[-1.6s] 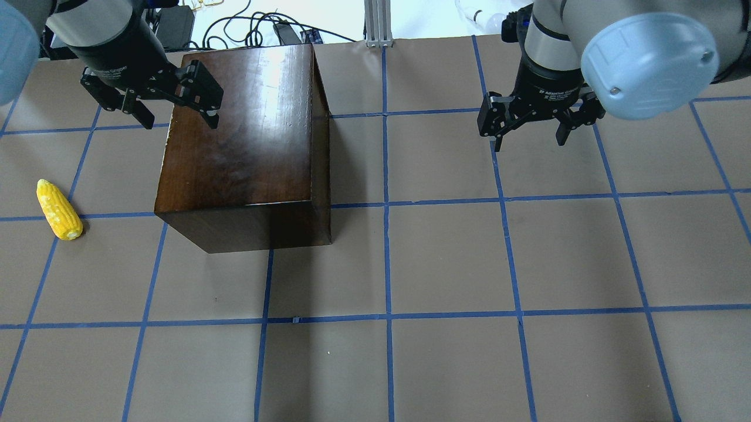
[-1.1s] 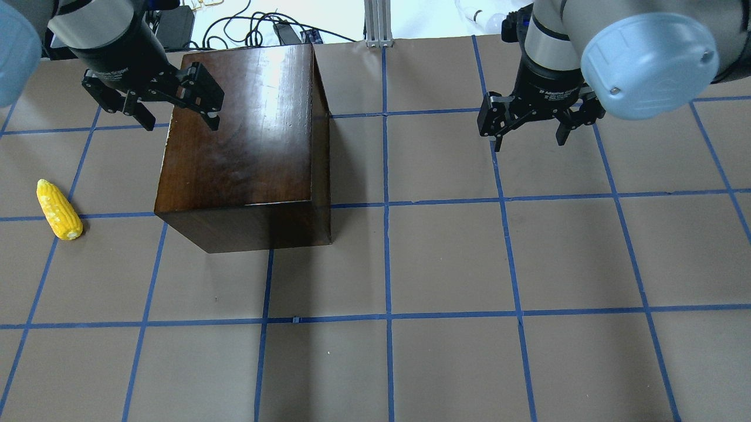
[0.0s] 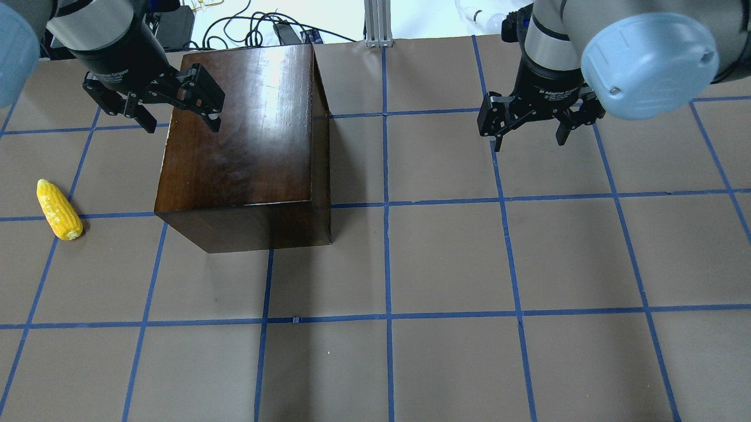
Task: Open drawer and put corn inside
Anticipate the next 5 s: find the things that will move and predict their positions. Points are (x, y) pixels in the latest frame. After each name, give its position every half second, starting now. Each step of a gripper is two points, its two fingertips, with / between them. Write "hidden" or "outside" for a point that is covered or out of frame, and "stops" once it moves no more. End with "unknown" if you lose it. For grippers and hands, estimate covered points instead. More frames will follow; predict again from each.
robot's left gripper: (158, 128)/(216, 127) (143, 130)/(200, 126) (102, 132)/(154, 128) (83, 142)/(125, 134) (105, 145)/(138, 138) (119, 148)/(150, 138) (125, 146)/(156, 134) (127, 147)/(157, 135) (128, 148)/(158, 135) (130, 149)/(161, 137) (135, 151)/(164, 138)

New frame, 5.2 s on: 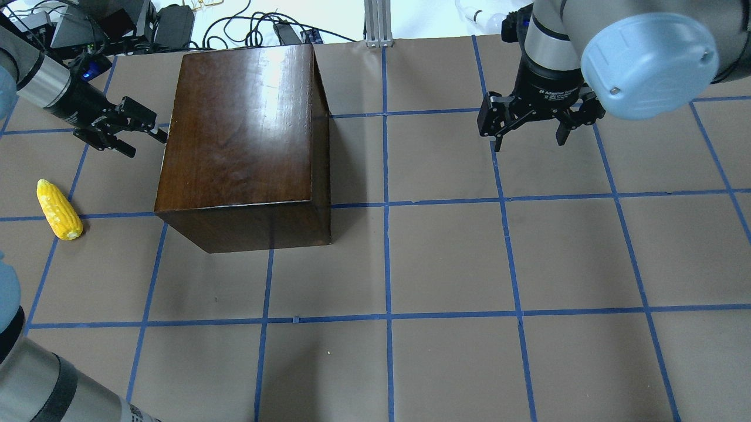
wooden drawer with pale interior: hidden hidden hidden hidden hidden hidden (236, 146) (230, 147) (225, 147) (218, 148) (207, 149)
robot's left gripper: (136, 153)/(166, 140) (139, 154)/(169, 141) (143, 158)/(172, 144) (146, 160)/(174, 147) (147, 162)/(175, 148) (146, 164)/(175, 151) (143, 164)/(172, 152) (134, 164)/(165, 154) (128, 163)/(160, 153) (120, 163)/(153, 155) (106, 167)/(139, 158)

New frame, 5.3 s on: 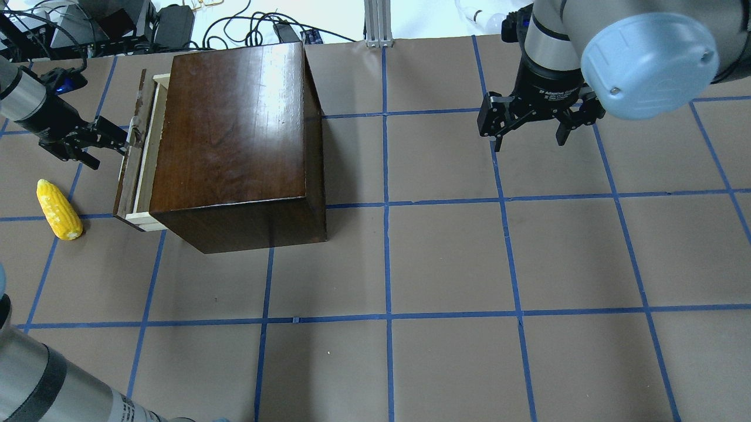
wooden drawer with pale interior: (199, 150) (192, 151) (185, 151) (174, 154) stops
robot's left gripper: (101, 166)/(134, 157) (97, 165)/(131, 157) (86, 168)/(119, 159) (74, 171)/(107, 163) (65, 171)/(99, 164) (56, 165)/(91, 159) (30, 169)/(69, 161) (22, 188)/(60, 174) (27, 210)/(64, 196) (33, 215)/(71, 200) (37, 214)/(71, 201)

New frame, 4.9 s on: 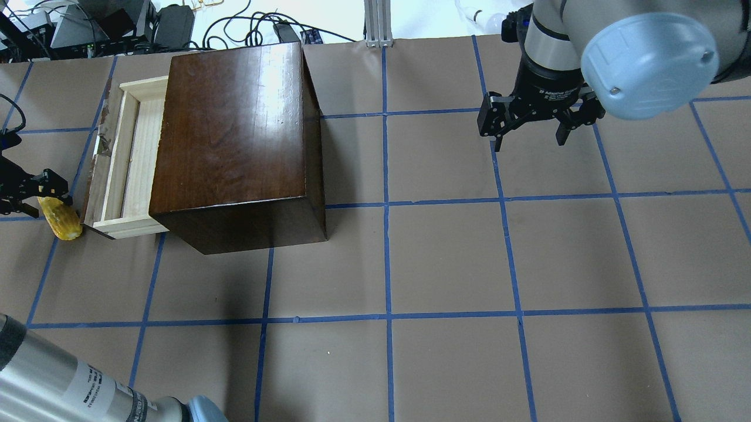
yellow corn cob: (60, 210) (57, 213) (41, 208) (13, 178) (42, 141) (107, 134) (130, 140) (132, 147) (135, 147) stops
robot's left gripper: (35, 214)/(72, 200) (48, 212)/(65, 205) (41, 208)/(52, 205) (11, 181)/(23, 179) (51, 134)/(63, 134) (110, 129)/(122, 129) (131, 137)/(142, 136) (128, 139)/(145, 137) (98, 131)/(140, 126) (89, 111)/(137, 108) (142, 101)/(197, 98)

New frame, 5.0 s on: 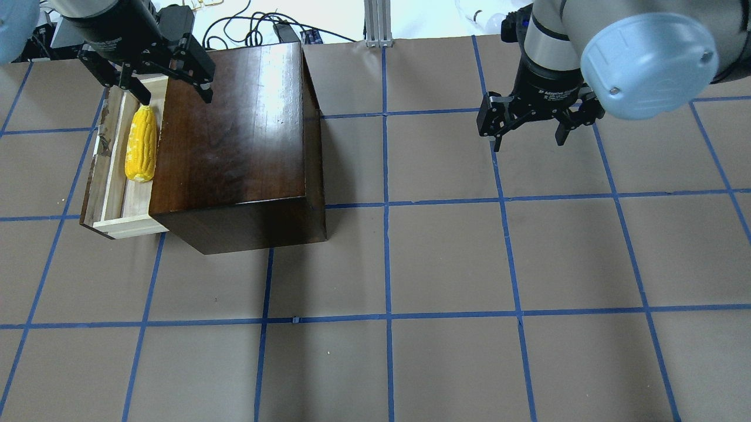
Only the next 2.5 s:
robot's left gripper: (147, 101)/(203, 98) (190, 120)/(251, 120) (183, 126)/(245, 126) (157, 106)/(220, 103) (149, 117)/(212, 113) (145, 120)/(207, 116)

